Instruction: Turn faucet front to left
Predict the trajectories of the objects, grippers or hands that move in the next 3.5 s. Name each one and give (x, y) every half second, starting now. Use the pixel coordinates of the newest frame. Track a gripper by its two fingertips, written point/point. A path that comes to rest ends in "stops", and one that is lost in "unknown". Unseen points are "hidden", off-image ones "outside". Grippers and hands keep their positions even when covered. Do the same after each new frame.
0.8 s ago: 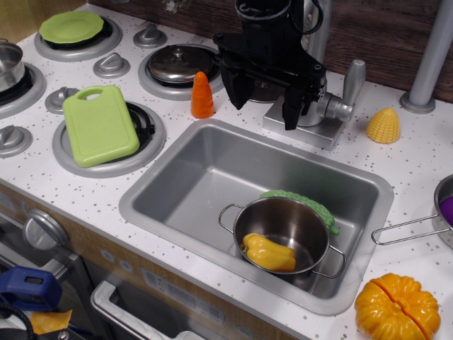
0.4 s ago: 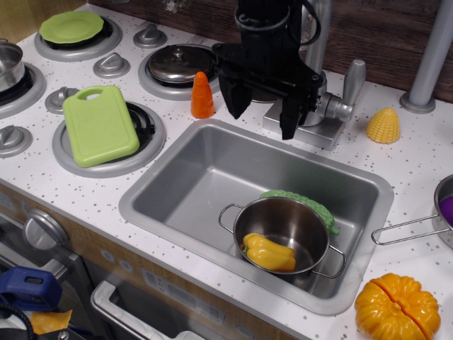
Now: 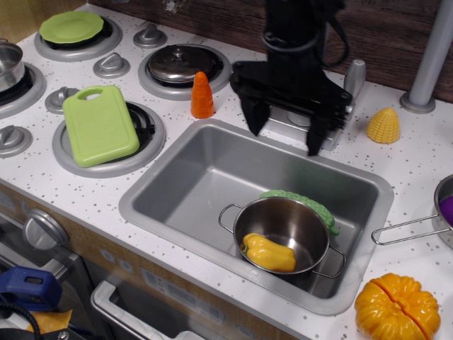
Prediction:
black robot gripper: (256, 135)/(312, 155) (280, 133)/(335, 154) (286, 111)/(335, 136) (275, 90)/(318, 117) (256, 76)/(294, 102) (247, 70)/(280, 94) (241, 62)/(273, 84) (243, 55)/(270, 76)

